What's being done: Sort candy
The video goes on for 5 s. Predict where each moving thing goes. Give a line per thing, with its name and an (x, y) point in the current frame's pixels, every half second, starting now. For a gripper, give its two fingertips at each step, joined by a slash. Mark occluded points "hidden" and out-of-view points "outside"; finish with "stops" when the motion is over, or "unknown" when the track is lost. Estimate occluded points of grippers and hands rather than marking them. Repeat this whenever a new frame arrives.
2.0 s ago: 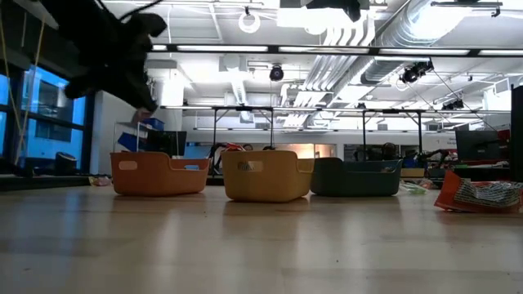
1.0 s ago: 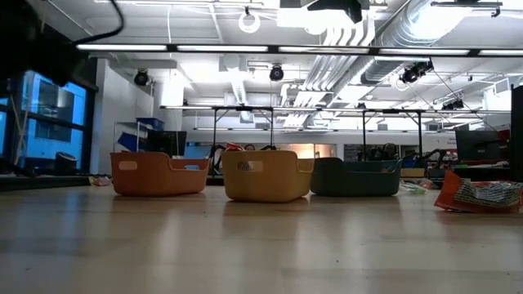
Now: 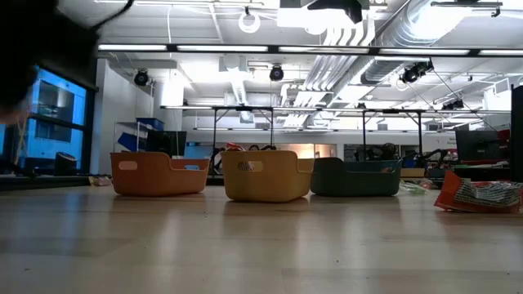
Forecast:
orange candy in clear wrapper: (13, 117) (273, 54) (346, 107) hidden hidden hidden hidden hidden hidden hidden hidden
red snack bag: (479, 194) (479, 194) (479, 194) (479, 194) (479, 194) (479, 194) (443, 191) (352, 181) (279, 173) stops
robot's left gripper: (10, 115)/(11, 114) (277, 47)/(277, 47) (350, 108)/(355, 104) (342, 109)/(351, 89) (282, 86)/(286, 64) (244, 7)/outside outside outside outside stops
robot's right gripper: outside/(307, 7) outside outside (334, 1)/(340, 19) (431, 39)/(425, 60) (481, 171)/(452, 168) (434, 179)/(433, 179) (278, 55)/(278, 55) (283, 82)/(288, 89) outside outside

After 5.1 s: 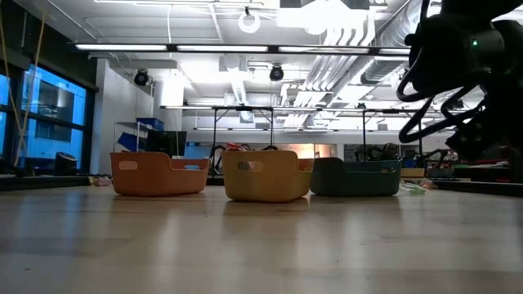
robot's right gripper: outside (517, 192)/(517, 192) (354, 137)/(354, 137) (375, 135)/(381, 141) outside outside (514, 180)/(514, 181) (249, 64)/(249, 64) (198, 99)/(198, 99) (192, 113)/(204, 123) (418, 133)/(401, 147)

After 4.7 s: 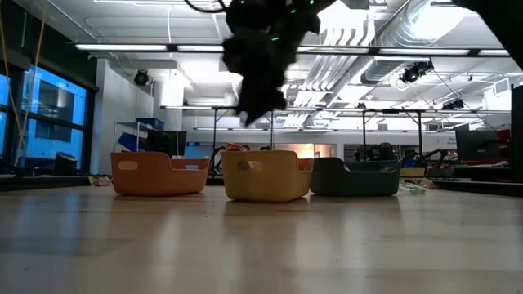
red wrapped candy: hidden hidden hidden hidden hidden hidden hidden (405, 174) (243, 101) (172, 100) hidden
robot's right gripper: (242, 118)/(249, 129) outside outside outside outside outside outside (426, 175)/(426, 175) (221, 91)/(221, 91) (172, 85)/(172, 86) (181, 73)/(191, 85)

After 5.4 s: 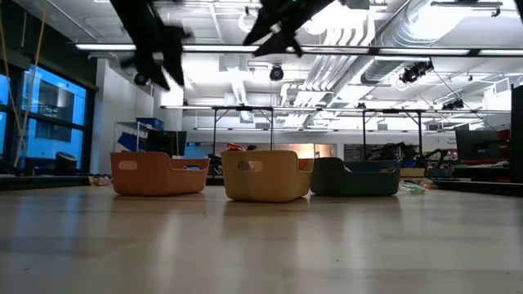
green candy in clear wrapper: hidden hidden hidden hidden hidden hidden (326, 126) (346, 155) hidden hidden hidden
robot's left gripper: (169, 92)/(181, 88) (151, 156)/(167, 155) (138, 173)/(154, 172) (134, 181)/(148, 180) (160, 168)/(161, 168) (270, 90)/(270, 90) (323, 119)/(325, 116) (280, 119)/(292, 106) (157, 143)/(174, 141) (122, 168)/(141, 168) (118, 177)/(135, 177)
robot's right gripper: (245, 45)/(253, 54) (282, 36)/(289, 42) (289, 48)/(295, 53) (290, 48)/(297, 55) (291, 50)/(298, 56) (285, 37)/(292, 45) (295, 6)/(302, 17) (296, 6)/(302, 17) (297, 8)/(303, 18) (297, 9)/(303, 19) (299, 12)/(305, 22)

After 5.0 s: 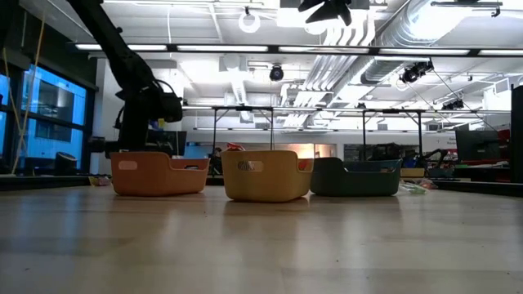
robot's left gripper: (118, 177)/(135, 177) (132, 179)/(133, 179) (198, 133)/(198, 133) (172, 148)/(177, 147) (146, 149)/(164, 149) (116, 168)/(133, 172) (98, 170)/(115, 175) (103, 181)/(115, 185) (129, 189)/(129, 189) (187, 138)/(187, 138) (160, 132)/(160, 132)

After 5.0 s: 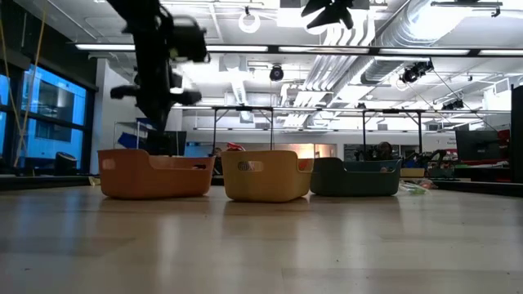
yellow wrapped candy: (98, 181) (98, 181) (98, 181) hidden hidden hidden hidden hidden hidden hidden (161, 114)
robot's left gripper: (160, 132)/(160, 132) (122, 159)/(122, 159) (102, 173)/(102, 173) (107, 181)/(107, 181) (133, 182)/(133, 182) (147, 150)/(147, 150) (143, 149)/(144, 150) (140, 160)/(139, 162) (140, 182)/(133, 185) (145, 165)/(145, 165) (158, 116)/(157, 116)
robot's right gripper: (300, 18)/(306, 27) (302, 25)/(308, 34) (304, 27)/(310, 36) (306, 29)/(312, 38) (307, 30)/(313, 39) (307, 30)/(312, 39) (305, 29)/(311, 38) (304, 31)/(310, 40) (306, 33)/(312, 41) stops

